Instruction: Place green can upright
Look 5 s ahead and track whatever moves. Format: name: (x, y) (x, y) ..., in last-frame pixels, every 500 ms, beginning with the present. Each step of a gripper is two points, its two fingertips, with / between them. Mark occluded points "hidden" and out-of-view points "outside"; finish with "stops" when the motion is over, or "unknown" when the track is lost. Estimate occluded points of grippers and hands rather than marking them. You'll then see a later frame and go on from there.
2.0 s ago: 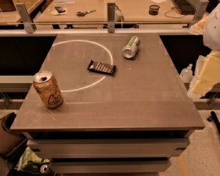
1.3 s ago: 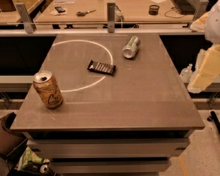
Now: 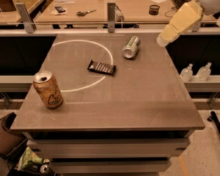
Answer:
robot gripper: (160, 44)/(218, 24) (156, 38)/(214, 27) (156, 30)/(217, 30) (151, 26)/(212, 27) (141, 19)/(201, 21) (129, 19)/(185, 24) (116, 20)/(169, 26) (119, 22)/(167, 32) (120, 24)/(164, 36) (118, 27)/(161, 36) (118, 30)/(159, 37)

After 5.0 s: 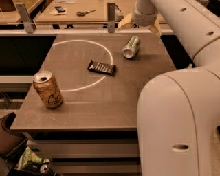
robot gripper: (118, 30)/(159, 37) (116, 33)/(157, 39) (114, 36)/(155, 40) (112, 38)/(152, 42) (112, 40)/(153, 46) (115, 43)/(150, 48) (122, 47)/(143, 50) (123, 48)/(141, 49) (123, 48)/(140, 49) (123, 48)/(140, 49) (126, 45)/(143, 48)

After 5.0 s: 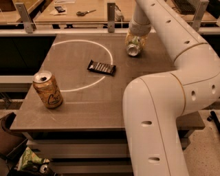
green can: (135, 45) (141, 43) (149, 41) (156, 36) (161, 31) (163, 25) (162, 22) (162, 17) (162, 12) stops
robot gripper: (126, 45)/(143, 48) (132, 42)/(149, 47) (139, 40)/(156, 45) (146, 34)/(161, 41) (151, 29)/(165, 35) (154, 23)/(168, 28) (153, 21)/(167, 20) (153, 16)/(167, 15) (153, 11)/(167, 10) (152, 11)/(166, 9) (152, 11)/(166, 9)

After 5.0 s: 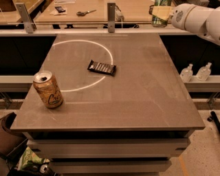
green can: (161, 11) (164, 7) (170, 1) (174, 2) (178, 4) (178, 8) (177, 13) (179, 15) (176, 20) (171, 25) (166, 30)
robot gripper: (152, 11)/(166, 9) (155, 7)/(169, 5) (161, 1)/(174, 0) (165, 3)/(177, 0) (170, 5)/(181, 0) (170, 11)/(182, 4) (170, 17)/(181, 8) (171, 20)/(182, 11) (169, 24)/(180, 15) (164, 30)/(175, 20) (159, 35)/(170, 24)

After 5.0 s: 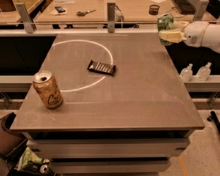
green can: (166, 30) (161, 32) (157, 34) (157, 35) (155, 36) (154, 36) (153, 37) (153, 38) (153, 38) (155, 38) (156, 39)
robot gripper: (159, 35)/(170, 24) (155, 37)/(165, 27) (151, 38)/(162, 30) (150, 39)/(162, 31) (149, 39)/(161, 32) (148, 40)/(159, 33) (147, 41)/(158, 34) (146, 41)/(158, 35) (147, 41)/(158, 35) (148, 41)/(160, 34) (149, 42)/(161, 35)

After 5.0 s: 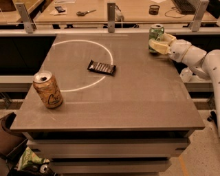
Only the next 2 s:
green can: (156, 39) (155, 40) (155, 40) (153, 40) (151, 40)
robot gripper: (149, 42)/(161, 35) (149, 43)/(161, 36) (148, 44)/(160, 36) (146, 44)/(158, 36) (144, 45)/(157, 36)

